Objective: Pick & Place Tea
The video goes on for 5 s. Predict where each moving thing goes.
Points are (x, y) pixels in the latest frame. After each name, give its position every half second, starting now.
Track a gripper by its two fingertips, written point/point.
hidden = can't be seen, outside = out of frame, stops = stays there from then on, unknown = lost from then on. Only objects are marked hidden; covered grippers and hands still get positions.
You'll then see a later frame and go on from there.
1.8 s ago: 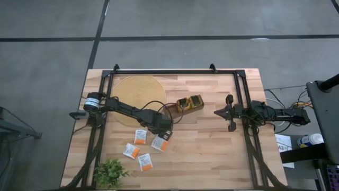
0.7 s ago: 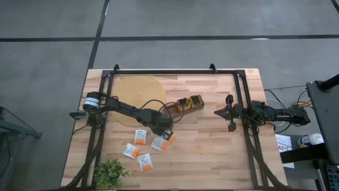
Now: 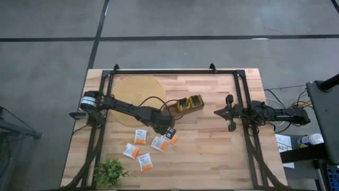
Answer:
robot's left gripper: (167, 132)/(167, 132) (169, 132)/(171, 134) (168, 135)/(171, 138) (168, 136)/(171, 139) (167, 136)/(170, 140) (166, 135)/(170, 138) (169, 137)/(169, 137) (170, 134)/(170, 134) (165, 133)/(165, 133) (166, 126)/(166, 126) (170, 124)/(170, 124)

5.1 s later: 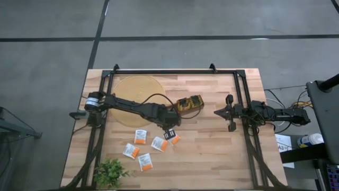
robot's left gripper: (171, 124)/(171, 124) (172, 122)/(173, 126) (171, 119)/(174, 125) (170, 122)/(173, 128) (167, 125)/(170, 131) (168, 130)/(171, 136) (167, 134)/(169, 140) (168, 133)/(166, 140) (171, 131)/(168, 137) (173, 129)/(170, 136) (172, 128)/(168, 137)

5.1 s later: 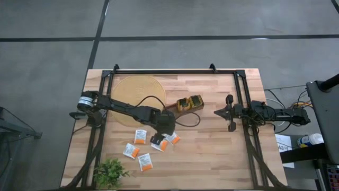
robot's left gripper: (171, 128)/(167, 137) (173, 129)/(166, 137) (174, 132)/(167, 139) (174, 132)/(167, 139) (171, 135)/(169, 137) (170, 132)/(170, 132) (174, 108)/(174, 108) (173, 102)/(173, 102) (171, 102)/(171, 102) (170, 101)/(169, 103) (168, 101)/(166, 102)

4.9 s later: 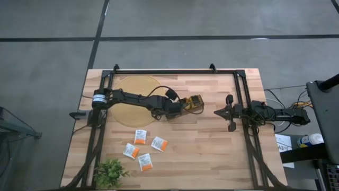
robot's left gripper: (168, 101)/(167, 103) (167, 99)/(166, 100) (174, 108)/(174, 108) (175, 108)/(175, 108) (175, 107)/(175, 107) (171, 110)/(171, 110) (174, 110)/(174, 110) (174, 110)/(174, 110) (173, 104)/(173, 104) (174, 102)/(174, 102) (171, 116)/(171, 116)

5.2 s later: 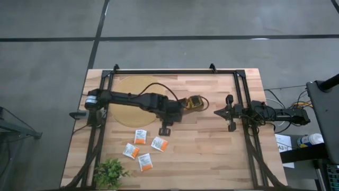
white and orange tea bag: (159, 144) (159, 144) (159, 144) (159, 144) (159, 144) (159, 144) (159, 144) (160, 144) (160, 144) (161, 142) (163, 136)
robot's left gripper: (173, 122)/(173, 123) (172, 128)/(171, 135) (162, 139)/(164, 145) (152, 143)/(157, 148) (151, 144)/(155, 147) (151, 144)/(154, 146) (151, 144)/(155, 145) (153, 145)/(157, 146) (154, 146)/(158, 147) (155, 147)/(156, 147) (159, 146)/(159, 146)

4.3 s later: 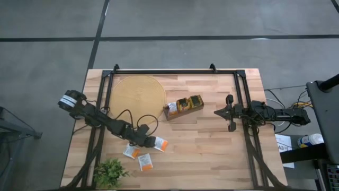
white and orange tea bag: (160, 144) (162, 138) (165, 133) (167, 127) (169, 120) (171, 112) (172, 109) stops
robot's left gripper: (155, 147)/(157, 147) (156, 147)/(156, 147) (162, 140)/(162, 140) (162, 126)/(162, 126) (162, 114)/(162, 114) (167, 108)/(167, 108) (167, 105)/(167, 105) (167, 108)/(167, 108) (169, 108)/(169, 108) (168, 105)/(169, 108) (162, 113)/(163, 116)

